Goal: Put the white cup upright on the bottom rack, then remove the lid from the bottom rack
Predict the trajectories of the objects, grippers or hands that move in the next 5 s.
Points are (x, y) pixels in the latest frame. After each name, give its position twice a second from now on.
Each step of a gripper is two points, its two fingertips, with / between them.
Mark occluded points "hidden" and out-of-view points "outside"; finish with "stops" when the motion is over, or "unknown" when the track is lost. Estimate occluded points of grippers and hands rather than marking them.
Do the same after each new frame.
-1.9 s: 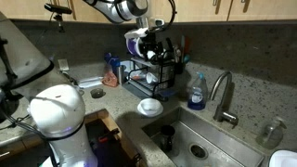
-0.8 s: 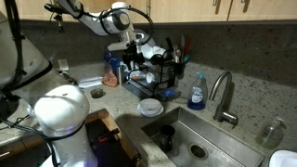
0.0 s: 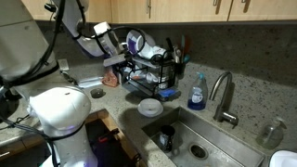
gripper: (134, 72)/(123, 75) (134, 73)/(124, 76) (134, 72)/(124, 76) (132, 67)/(124, 73) (135, 74)/(127, 79) (139, 76)/(132, 81) (143, 74)/(136, 78) (146, 73)/(140, 76) (146, 73)/(140, 77) (147, 72)/(141, 77) (151, 74)/(145, 78)

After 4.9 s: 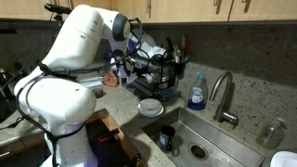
white cup: (152, 78) (152, 78) (152, 78) (152, 78) (152, 78) (151, 78) (149, 78) (147, 78) (145, 79) stops
gripper: (150, 73)/(145, 78) (154, 75)/(148, 79) (155, 74)/(150, 77) (155, 75)/(153, 76) (155, 76)/(154, 76) (154, 76)/(153, 76) (151, 76)/(150, 76) (148, 76)/(148, 76) stops

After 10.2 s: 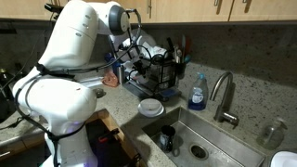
gripper: (145, 78)/(144, 77) (145, 78)/(145, 78) (146, 79)/(146, 79) (146, 80)/(145, 79) (149, 82)/(149, 81) (151, 83)/(151, 82) (151, 87)/(150, 86) (151, 88)/(150, 83) (151, 88)/(149, 83) (152, 86)/(149, 81) (152, 83)/(149, 78)

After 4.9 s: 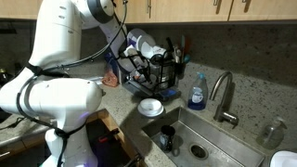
gripper: (152, 83)/(149, 79) (151, 79)/(148, 75) (148, 77)/(144, 72) (143, 72)/(138, 68) (135, 73)/(128, 69) (132, 75)/(124, 71) (132, 75)/(124, 72) (131, 74)/(125, 70) (130, 76)/(126, 70) (134, 76)/(131, 69) (136, 77)/(133, 71)

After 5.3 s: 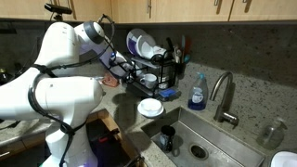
small orange lid: (136, 77) hidden hidden hidden hidden hidden hidden hidden (136, 77) (129, 79) (123, 81)
gripper: (137, 77)/(134, 71) (140, 78)/(137, 72) (138, 79)/(136, 75) (139, 76)/(139, 75) (140, 76)/(140, 76) (140, 75)/(140, 75) (141, 77)/(140, 77) (142, 77)/(142, 77) (140, 75)/(139, 75) (133, 76)/(133, 75) (127, 80)/(126, 80)

